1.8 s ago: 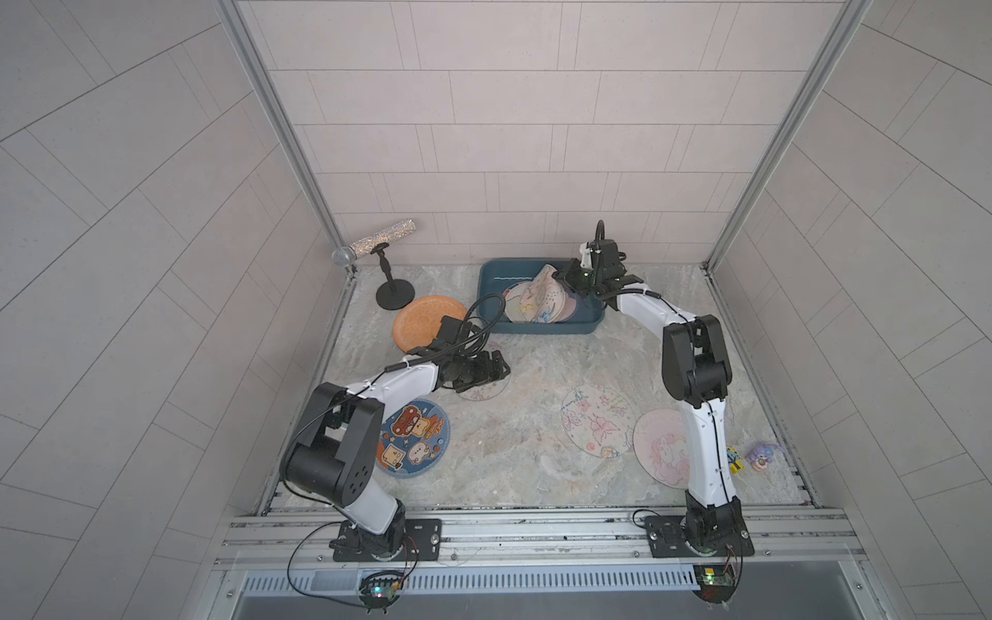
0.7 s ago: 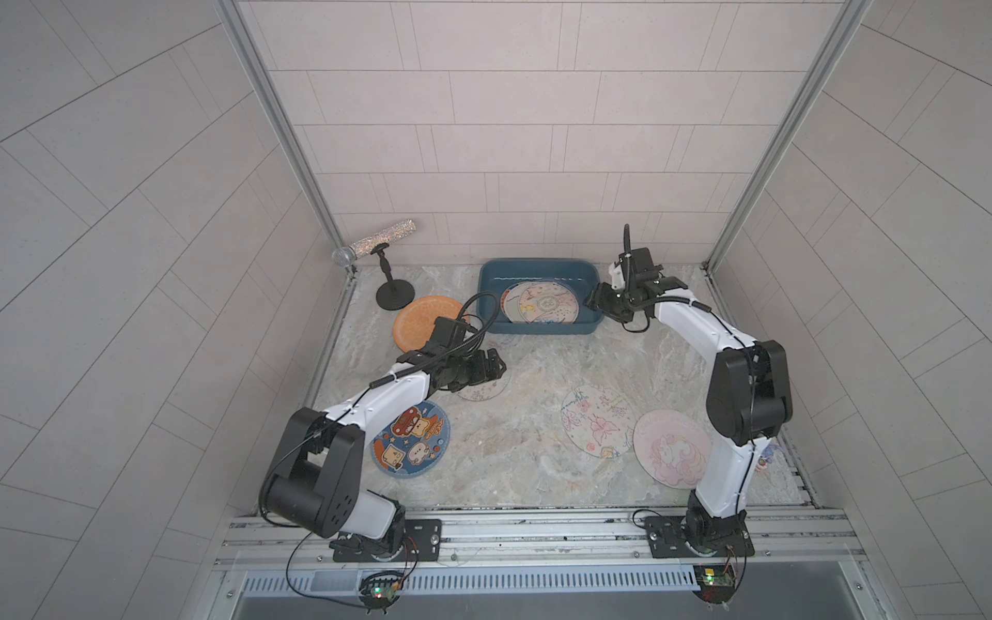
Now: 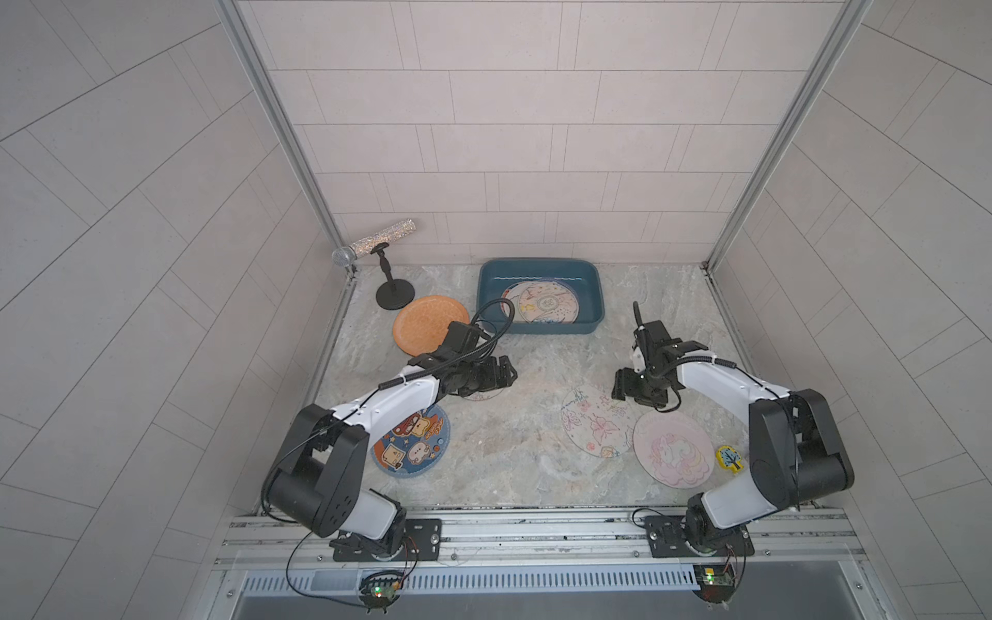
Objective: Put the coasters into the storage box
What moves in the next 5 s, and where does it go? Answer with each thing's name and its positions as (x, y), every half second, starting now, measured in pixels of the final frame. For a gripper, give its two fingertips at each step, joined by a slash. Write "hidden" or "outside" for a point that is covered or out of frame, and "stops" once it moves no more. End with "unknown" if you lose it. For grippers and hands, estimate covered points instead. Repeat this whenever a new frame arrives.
white coaster with pink doodles: (598, 422) (597, 422) (590, 423) (579, 426) (566, 431) (564, 435) (567, 436) (567, 436) (567, 436) (566, 433) (570, 403)
left gripper: (518, 377)/(508, 357) (518, 377)/(508, 357) (520, 378)/(510, 357) (521, 379)/(511, 359) (529, 388)/(519, 367) (538, 407)/(532, 385) (539, 423)/(539, 401) (538, 428)/(540, 404) (539, 428)/(541, 403) (540, 428)/(543, 403) (533, 413)/(531, 389)
right gripper: (612, 397)/(618, 372) (614, 408)/(618, 384) (605, 411)/(610, 387) (593, 416)/(599, 391) (578, 423)/(584, 398) (582, 427)/(588, 401) (589, 429)/(596, 403) (585, 428)/(593, 403) (581, 426)/(591, 401) (584, 425)/(590, 406) (578, 397)/(580, 389)

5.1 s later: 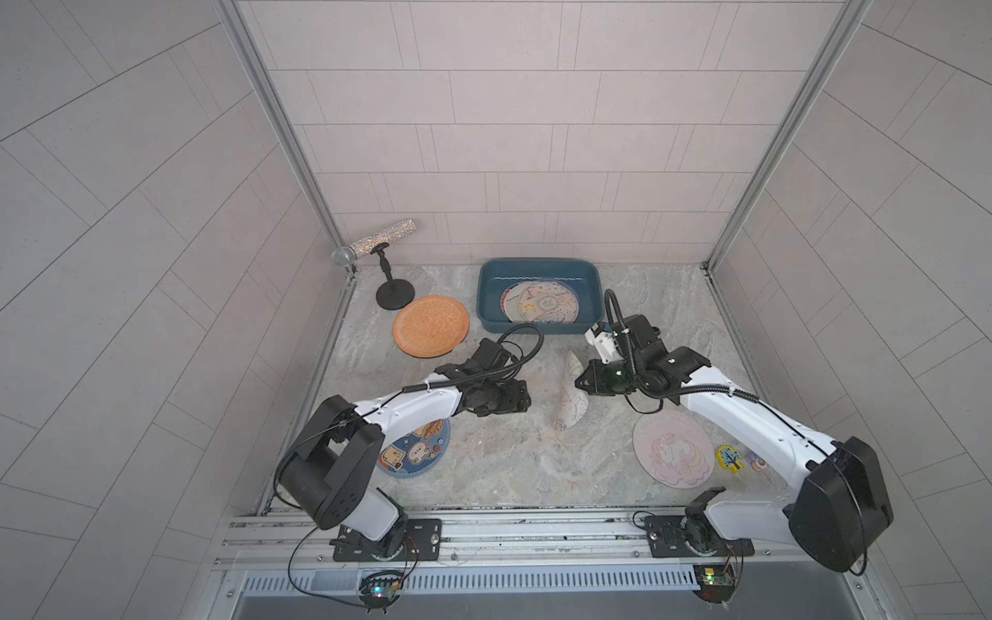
white coaster with pink doodles: (572, 391) (552, 339) (527, 294) (531, 295) (540, 302) stops
pale beige floral coaster: (481, 372) (481, 372) (481, 372) (481, 372) (481, 372) (481, 372) (481, 372) (481, 372) (481, 372) (487, 374) (508, 381)
left gripper: (530, 406)/(525, 383) (520, 404)/(513, 382) (514, 404)/(506, 382) (509, 404)/(502, 381) (504, 403)/(497, 380) (481, 382)/(476, 357) (465, 361)/(459, 337) (470, 358)/(465, 336) (475, 356)/(471, 334) (485, 360)/(482, 336) (505, 372)/(504, 349)
right gripper: (575, 384)/(577, 380) (558, 333)/(558, 328) (535, 288)/(535, 283) (545, 291)/(546, 286) (555, 298)/(560, 285) (559, 304)/(566, 286) (554, 339)/(566, 322) stops

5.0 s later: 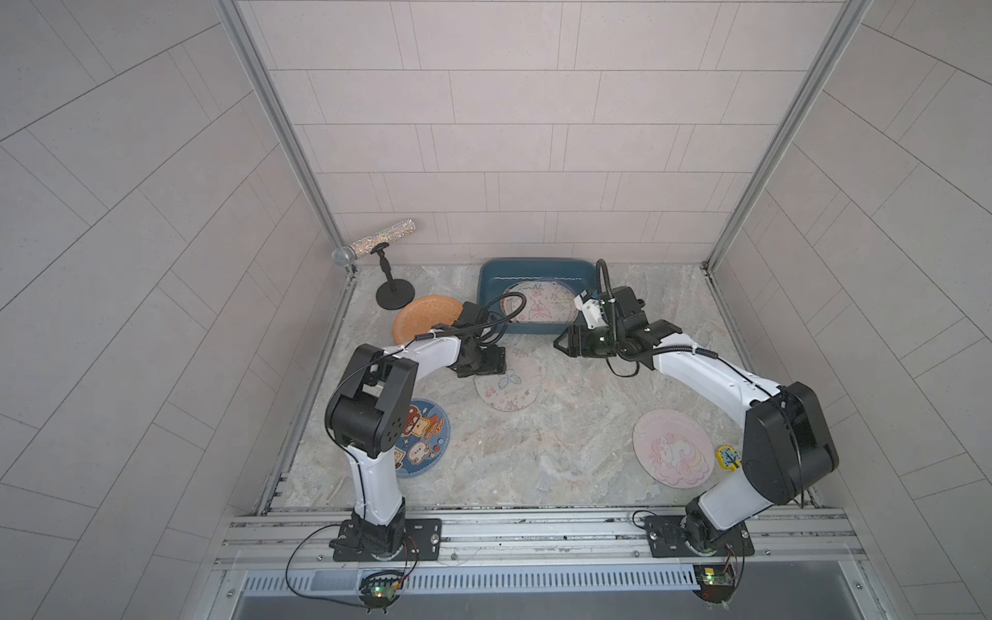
pale beige floral coaster: (508, 381) (521, 386) (521, 388) (521, 388) (519, 386) (519, 388) (520, 371) (519, 337) (536, 311) (551, 295) (549, 297)
left gripper: (505, 372)/(504, 349) (512, 382)/(511, 358) (508, 379)/(504, 356) (511, 377)/(507, 355) (511, 377)/(507, 355) (505, 381)/(502, 363) (503, 369)/(505, 362) (513, 334)/(513, 328) (530, 306)/(529, 300) (545, 290)/(542, 285) (543, 294)/(538, 285)
right gripper: (555, 346)/(567, 329) (546, 363)/(558, 343) (539, 386)/(547, 362) (539, 384)/(546, 361) (541, 383)/(547, 360) (541, 383)/(547, 360) (544, 383)/(551, 360) (553, 383)/(563, 361) (563, 378)/(575, 357) (572, 374)/(584, 353) (577, 373)/(590, 351)

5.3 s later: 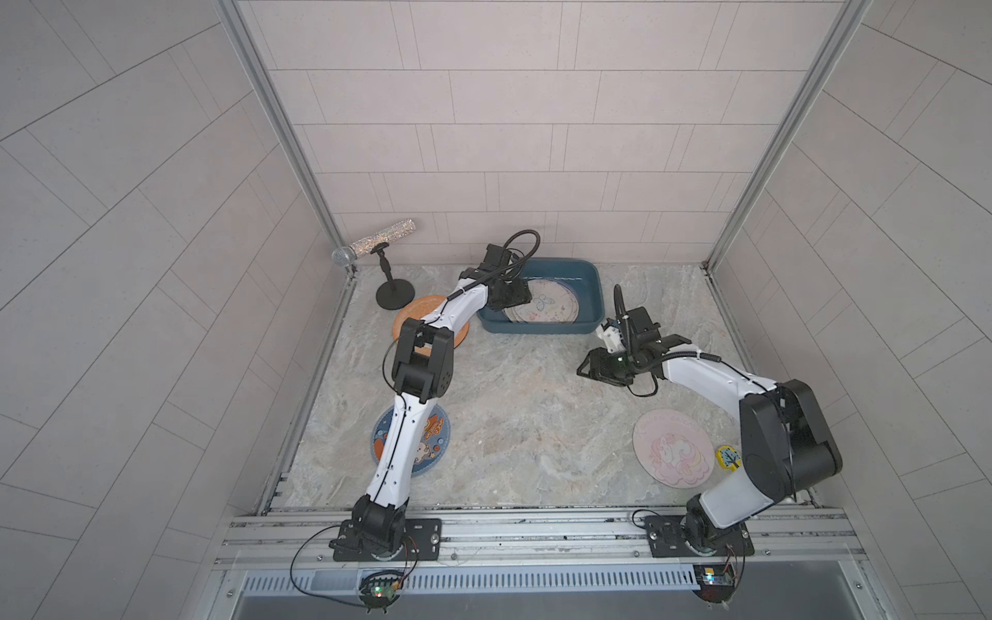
pink coaster: (674, 448) (674, 448) (674, 448) (674, 448) (674, 448) (674, 448) (673, 448) (671, 447) (665, 441) (635, 424) (626, 423)
left gripper: (532, 299)/(525, 284) (533, 303)/(527, 286) (533, 316)/(528, 295) (537, 326)/(531, 304) (538, 327)/(532, 305) (538, 330)/(533, 308) (538, 330)/(533, 308) (538, 330)/(533, 308) (538, 330)/(533, 308) (536, 334)/(532, 313) (553, 356)/(549, 334)
right gripper: (578, 372)/(591, 350) (596, 379)/(607, 355) (633, 396)/(643, 372) (662, 414)/(675, 391) (673, 431)/(690, 411) (675, 436)/(692, 416) (674, 435)/(692, 415) (671, 430)/(689, 410) (661, 419)/(677, 398) (637, 398)/(654, 378) (636, 402)/(652, 381)

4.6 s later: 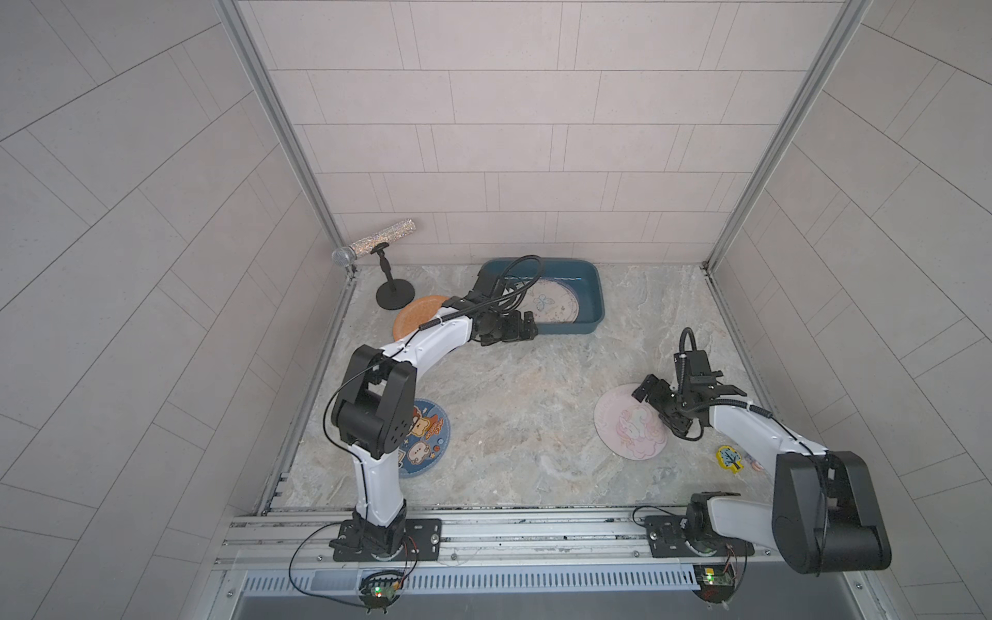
pink coaster: (631, 423) (625, 422) (620, 422) (618, 422) (618, 422) (615, 422) (614, 409) (609, 388) (573, 348) (536, 308) (521, 290)
left gripper: (536, 335)/(532, 313) (558, 361)/(553, 339) (579, 388)/(574, 365) (583, 409)/(583, 386) (591, 416)/(592, 393) (595, 417)/(595, 394) (583, 407)/(580, 383) (564, 395)/(561, 369) (539, 391)/(534, 366) (514, 388)/(507, 364) (493, 387)/(486, 363)
right gripper: (632, 395)/(649, 375) (637, 404)/(652, 383) (641, 413)/(655, 390) (644, 415)/(658, 393) (641, 415)/(656, 394) (639, 420)/(648, 406) (636, 404)/(641, 395) (625, 378)/(629, 373) (586, 338)/(588, 333) (546, 298)/(548, 294) (534, 280)/(536, 275)

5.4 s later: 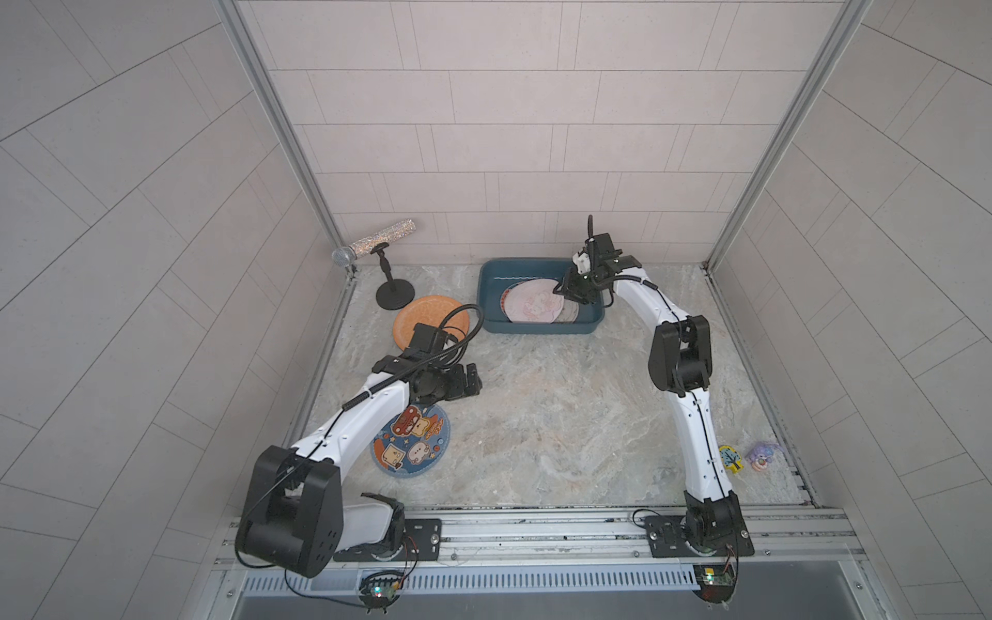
blue cartoon coaster: (411, 437) (411, 437) (411, 437) (411, 437) (411, 437) (411, 437) (415, 436) (430, 433) (444, 434) stops
left gripper: (481, 389)/(474, 364) (448, 394)/(440, 367) (394, 429)/(414, 400) (363, 460)/(403, 408) (361, 460)/(403, 406) (352, 465)/(392, 409) (362, 455)/(403, 402) (384, 442)/(425, 395) (397, 442)/(438, 397) (394, 457)/(438, 408) (397, 456)/(442, 412)
right gripper: (556, 291)/(560, 287) (552, 293)/(563, 276) (541, 307)/(553, 287) (541, 324)/(552, 304) (539, 324)/(552, 304) (538, 322)/(550, 302) (538, 327)/(550, 306) (534, 341)/(547, 319) (518, 364)/(530, 341) (494, 392)/(502, 366) (482, 403)/(491, 377)

